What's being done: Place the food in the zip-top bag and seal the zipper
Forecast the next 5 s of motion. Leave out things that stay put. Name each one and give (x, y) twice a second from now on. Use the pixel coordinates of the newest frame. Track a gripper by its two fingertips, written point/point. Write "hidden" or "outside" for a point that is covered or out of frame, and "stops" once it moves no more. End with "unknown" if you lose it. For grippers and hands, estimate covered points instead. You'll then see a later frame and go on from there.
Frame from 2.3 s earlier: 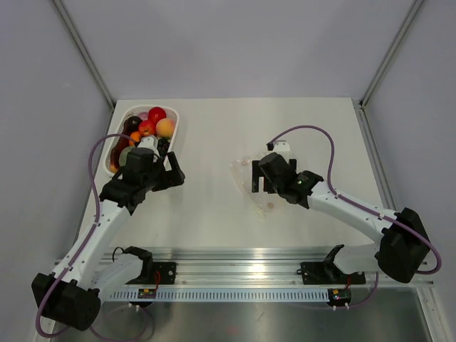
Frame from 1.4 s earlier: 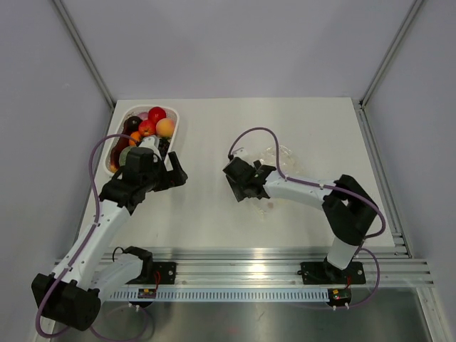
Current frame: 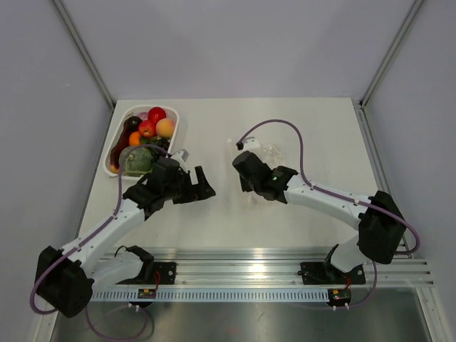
clear zip-top bag: (256, 172) (255, 177) (254, 179) (254, 180) (254, 181) (255, 184) (252, 175) (249, 165) (241, 167) (228, 171) (222, 166)
robot's left gripper: (194, 196)/(214, 192) (214, 188)/(229, 183) (228, 189)/(232, 188) (232, 186)/(232, 186) (230, 185)/(230, 185) (230, 185)/(230, 185) (230, 185)/(230, 185) (229, 168)/(229, 168) (216, 172)/(216, 172) (197, 173)/(197, 173) (191, 170)/(191, 170)
robot's right gripper: (246, 179)/(246, 179) (244, 185)/(244, 185) (242, 187)/(242, 187) (242, 183)/(256, 181) (238, 180)/(252, 177) (233, 179)/(247, 175) (240, 179)/(240, 179) (248, 161)/(248, 161) (262, 166)/(262, 166) (244, 169)/(244, 169) (232, 161)/(232, 161)

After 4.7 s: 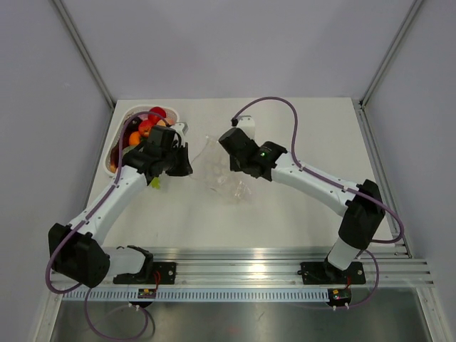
clear zip-top bag: (222, 170) (222, 163) (233, 165) (245, 168) (248, 169) (248, 170) (249, 171) (249, 171) (249, 171) (237, 164) (222, 155)
robot's left gripper: (191, 171)/(191, 171) (194, 159)/(194, 159) (175, 150)/(194, 148) (165, 147)/(186, 144) (168, 150)/(186, 148) (155, 121)/(177, 115) (156, 125)/(177, 119) (147, 126)/(164, 119) (136, 133)/(151, 121) (140, 131)/(151, 122) (132, 129)/(145, 120)
robot's right gripper: (237, 161)/(237, 161) (228, 157)/(228, 157) (229, 157)/(229, 157) (236, 157)/(236, 157) (237, 157)/(237, 157) (237, 158)/(237, 158) (237, 158)/(237, 158) (237, 158)/(237, 158) (237, 159)/(237, 159) (236, 160)/(236, 160) (230, 157)/(230, 157)

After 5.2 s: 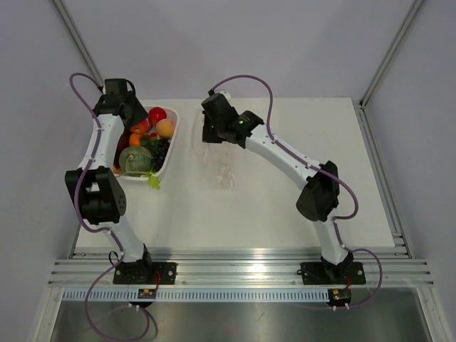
clear zip-top bag: (215, 151) (207, 151) (204, 153) (204, 155) (203, 156) (199, 149) (195, 149) (191, 150) (195, 152) (199, 154) (196, 143)
red apple: (140, 125) (153, 135) (167, 145) (168, 147) (168, 147) (170, 152) (185, 158) (204, 164) (210, 164) (214, 166) (204, 166)
robot's left gripper: (129, 126)/(142, 118) (136, 134)/(150, 126) (159, 145)/(172, 138) (162, 148)/(174, 140) (161, 147)/(173, 139) (165, 154)/(177, 146) (163, 158)/(179, 147) (164, 140)/(173, 135) (158, 157)/(172, 147) (171, 160)/(171, 160) (174, 148)/(174, 148)
robot's right gripper: (205, 138)/(205, 138) (189, 146)/(189, 146) (181, 145)/(181, 145) (177, 149)/(177, 149) (179, 147)/(179, 147) (174, 139)/(174, 139) (172, 136)/(172, 136) (177, 138)/(177, 138) (183, 143)/(183, 143) (185, 144)/(186, 145) (200, 140)/(200, 140)

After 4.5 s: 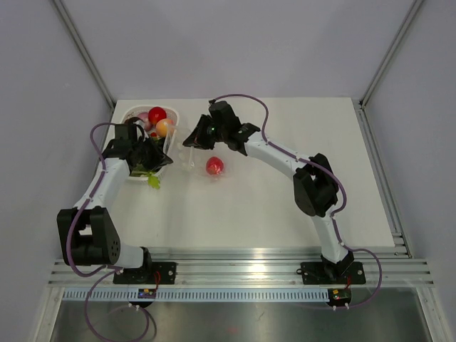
clear zip-top bag: (199, 154) (196, 143) (200, 147) (211, 164) (217, 163) (219, 161) (221, 160) (221, 160) (219, 160) stops
red apple: (214, 166) (204, 166) (201, 175) (207, 192) (211, 191) (219, 189) (228, 187) stops
green netted melon: (135, 160) (135, 160) (135, 160) (135, 160) (135, 160) (135, 160) (135, 160) (135, 160) (136, 160) (137, 159) (131, 142)
robot's left gripper: (171, 160)/(171, 160) (174, 148)/(174, 148) (178, 130)/(178, 130) (192, 155)/(192, 155) (199, 154)/(199, 154) (191, 158)/(204, 157) (155, 152)/(171, 146) (128, 169)/(136, 160) (132, 175)/(138, 166) (133, 172)/(135, 169) (125, 154)/(125, 153)
robot's right gripper: (185, 144)/(186, 145) (200, 140)/(200, 140) (222, 134)/(222, 134) (232, 159)/(236, 159) (240, 157)/(240, 157) (240, 155)/(240, 155) (236, 153)/(236, 153) (233, 154)/(233, 154) stops

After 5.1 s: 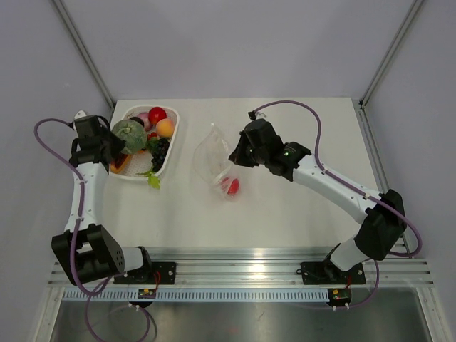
clear zip-top bag: (217, 162) (216, 162) (214, 164) (214, 165) (218, 169) (224, 175) (227, 178) (227, 178) (221, 175) (206, 165) (222, 153)
red apple: (229, 186) (229, 185) (229, 185) (231, 186) (238, 189) (246, 195) (250, 198) (249, 198) (237, 197) (201, 194) (227, 184)
green netted melon: (128, 136) (159, 117) (197, 139) (202, 158) (212, 166) (223, 176) (228, 182) (228, 182) (221, 178) (200, 166) (225, 155)
robot's left gripper: (122, 143)/(122, 143) (143, 124)/(143, 124) (177, 139)/(177, 139) (188, 160)/(188, 160) (202, 164)/(202, 164) (214, 170)/(215, 169) (201, 159)/(211, 158) (184, 173)/(197, 170) (195, 180)/(195, 180) (194, 148)/(194, 148) (196, 138)/(196, 138)
robot's right gripper: (231, 158)/(231, 158) (227, 157)/(227, 157) (225, 156)/(225, 156) (225, 156)/(225, 156) (222, 157)/(222, 157) (219, 159)/(219, 159) (219, 159)/(219, 159) (219, 159)/(219, 159) (219, 159)/(219, 159) (231, 157)/(231, 157) (245, 144)/(245, 144)

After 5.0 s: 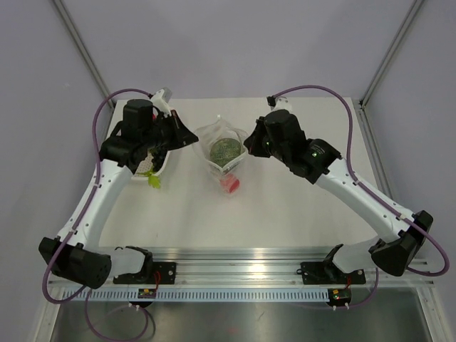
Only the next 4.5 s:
clear zip-top bag: (223, 152) (251, 177) (230, 172) (231, 171) (230, 171) (230, 171) (230, 171) (226, 170) (224, 168) (216, 166)
red apple: (229, 183) (261, 206) (244, 201) (245, 201) (245, 201) (245, 201) (245, 201) (240, 200) (233, 196) (225, 194)
green netted melon: (227, 154) (261, 180) (235, 175) (240, 175) (239, 175) (239, 175) (239, 175) (237, 174) (233, 171) (222, 169)
bunch of dark grapes: (158, 150) (158, 150) (158, 150) (158, 150) (158, 151) (157, 150) (151, 139) (151, 132) (177, 142) (192, 156)
robot's left gripper: (197, 138)/(197, 138) (186, 150)/(201, 147) (149, 154)/(165, 146) (150, 161)/(165, 154) (150, 162)/(162, 156) (156, 162)/(158, 161) (145, 139)/(145, 139) (143, 130)/(143, 130) (172, 139)/(172, 139) (184, 157)/(184, 157)
robot's right gripper: (246, 142)/(246, 142) (249, 150)/(249, 150) (244, 150)/(244, 150) (241, 149)/(241, 149) (239, 150)/(239, 150) (238, 150)/(238, 150) (236, 151)/(236, 151) (226, 149)/(226, 149) (212, 142)/(212, 142) (209, 144)/(209, 144)

